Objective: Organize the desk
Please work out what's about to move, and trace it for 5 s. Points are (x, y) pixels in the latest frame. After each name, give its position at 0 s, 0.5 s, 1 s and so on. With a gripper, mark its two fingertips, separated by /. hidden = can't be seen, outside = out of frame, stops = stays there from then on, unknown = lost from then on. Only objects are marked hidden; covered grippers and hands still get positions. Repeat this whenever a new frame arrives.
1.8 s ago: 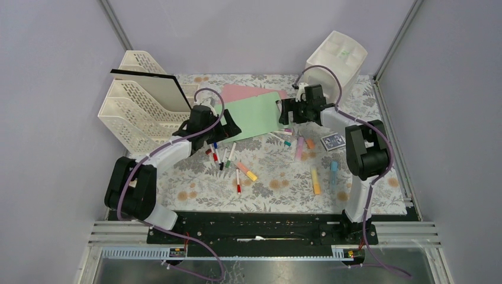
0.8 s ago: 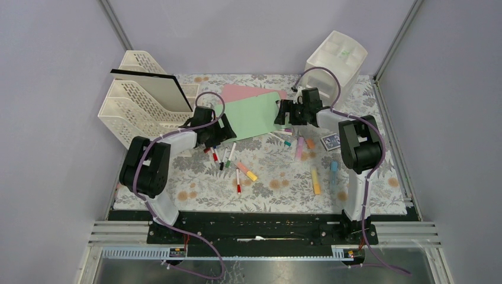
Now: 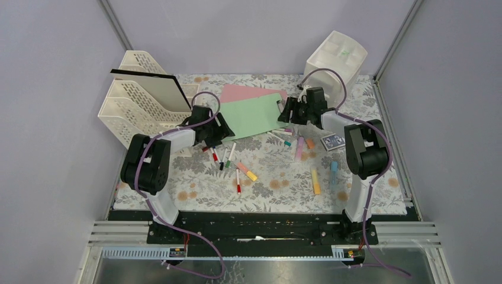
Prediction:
green clipboard: (249, 117) (250, 115) (250, 115) (250, 115) (249, 115) (249, 115) (249, 115) (249, 113) (251, 109) (253, 105) (256, 98)
robot's left gripper: (222, 142)/(234, 134) (227, 140)/(235, 130) (232, 137)/(237, 131) (233, 128)/(244, 123) (218, 125)/(231, 120) (214, 128)/(228, 124) (216, 129)/(228, 125) (215, 129)/(227, 125) (221, 129)/(232, 125) (224, 129)/(236, 125) (223, 119)/(238, 114)
robot's right gripper: (278, 119)/(289, 121) (280, 120)/(290, 121) (278, 117)/(288, 118) (277, 120)/(288, 120) (277, 119)/(289, 118) (276, 121)/(288, 121) (274, 121)/(285, 121) (272, 115)/(282, 118) (271, 113)/(276, 115) (275, 114)/(275, 114) (275, 108)/(275, 108)

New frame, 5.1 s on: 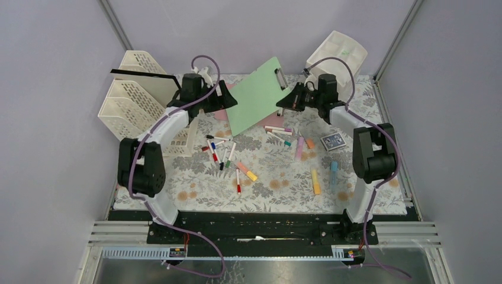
green clipboard: (256, 96) (257, 87) (247, 82) (213, 82) (188, 77) (180, 79) (178, 84) (174, 90) (168, 99) (162, 108) (162, 109)
robot's left gripper: (222, 106)/(237, 102) (205, 88)/(222, 86) (186, 80)/(204, 77) (161, 69)/(183, 66) (146, 76)/(170, 69) (136, 79)/(161, 72) (138, 77)/(165, 70) (132, 77)/(159, 70) (125, 78)/(153, 70) (137, 84)/(163, 76) (160, 98)/(178, 84)
robot's right gripper: (277, 104)/(277, 104) (284, 96)/(284, 96) (282, 94)/(282, 94) (246, 90)/(246, 90) (219, 85)/(219, 85) (211, 89)/(211, 89) (208, 92)/(208, 92) (206, 97)/(206, 97) (201, 103)/(202, 100) (199, 105)/(200, 101) (225, 99)/(228, 93)

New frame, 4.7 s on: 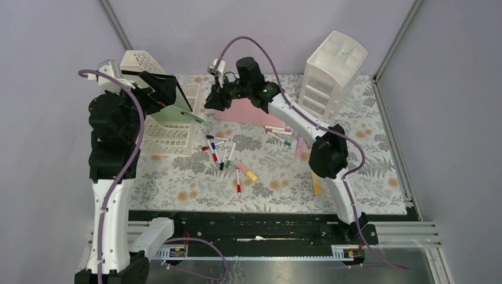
green clipboard: (162, 108) (162, 109) (162, 110) (162, 110) (162, 111) (158, 106) (155, 99) (156, 97) (156, 97) (158, 102) (159, 108)
robot's left gripper: (151, 87)/(174, 78) (172, 108)/(190, 92) (190, 125)/(210, 108) (194, 131)/(211, 116) (193, 129)/(203, 120) (196, 115)/(197, 114) (184, 105)/(184, 104) (180, 96)/(180, 95) (171, 98)/(172, 96) (172, 111)/(172, 109) (172, 120)/(173, 118)
robot's right gripper: (205, 106)/(207, 101) (245, 99)/(248, 93) (264, 116)/(267, 111) (266, 127)/(269, 122) (266, 127)/(269, 122) (266, 128)/(269, 124) (266, 131)/(269, 126) (266, 130)/(269, 126) (266, 130)/(268, 126) (264, 131)/(267, 126) (235, 131)/(232, 108)

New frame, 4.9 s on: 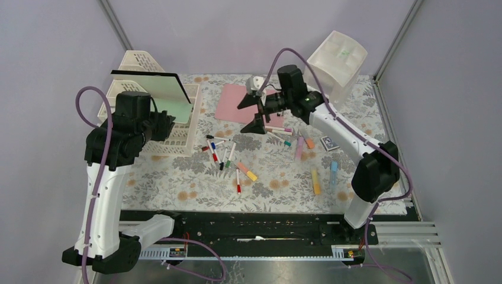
green clipboard: (159, 108) (159, 109) (158, 111) (153, 104) (149, 100) (149, 103) (148, 107) (145, 108) stops
robot's left gripper: (172, 120)/(172, 118) (173, 124)/(173, 122) (174, 123)/(174, 121) (164, 127)/(166, 99) (137, 107)/(150, 90) (133, 104)/(154, 90) (141, 104)/(163, 92) (164, 106)/(184, 96) (205, 104)/(221, 96) (224, 112)/(241, 106) (221, 119)/(239, 112)
robot's right gripper: (240, 131)/(238, 109) (192, 132)/(190, 105) (180, 117)/(180, 113) (179, 110)/(179, 110) (172, 107)/(172, 107) (171, 111)/(171, 111) (173, 117)/(173, 113) (184, 129)/(188, 110) (248, 113)/(255, 93) (273, 126)/(286, 114) (273, 111)/(284, 106)

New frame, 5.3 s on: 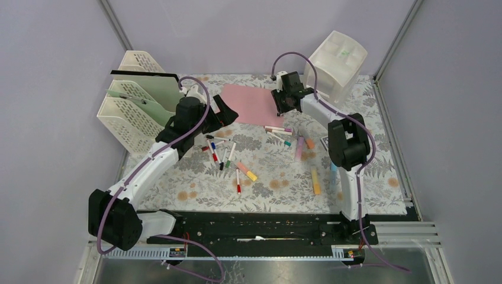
robot's right gripper: (278, 110)/(284, 107) (279, 106)/(284, 104) (284, 107)/(288, 105) (282, 106)/(286, 105) (282, 108)/(286, 106) (285, 105)/(285, 105) (287, 99)/(287, 99) (275, 107)/(280, 105) (279, 117)/(287, 114) (281, 121)/(287, 120) (283, 121)/(289, 119)

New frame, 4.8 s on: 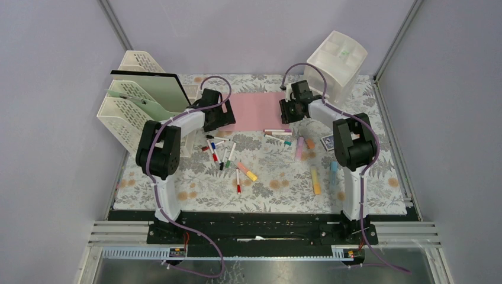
pink clipboard: (253, 111) (253, 111) (254, 112) (255, 111) (255, 108) (252, 103) (245, 95) (238, 77) (238, 60) (242, 48) (244, 45)
robot's left gripper: (216, 128)/(234, 122) (217, 129)/(234, 121) (220, 128)/(234, 118) (225, 129)/(234, 120) (234, 120)/(238, 114) (235, 115)/(235, 115) (230, 107)/(230, 107) (222, 93)/(222, 93) (221, 82)/(221, 82) (225, 74)/(225, 74) (228, 73)/(228, 73)
robot's right gripper: (283, 122)/(289, 121) (284, 122)/(289, 120) (285, 122)/(289, 121) (287, 121)/(292, 120) (286, 122)/(291, 120) (279, 122)/(288, 118) (273, 109)/(285, 102) (268, 104)/(274, 108) (269, 80)/(270, 87) (261, 66)/(264, 77) (264, 53)/(265, 59)

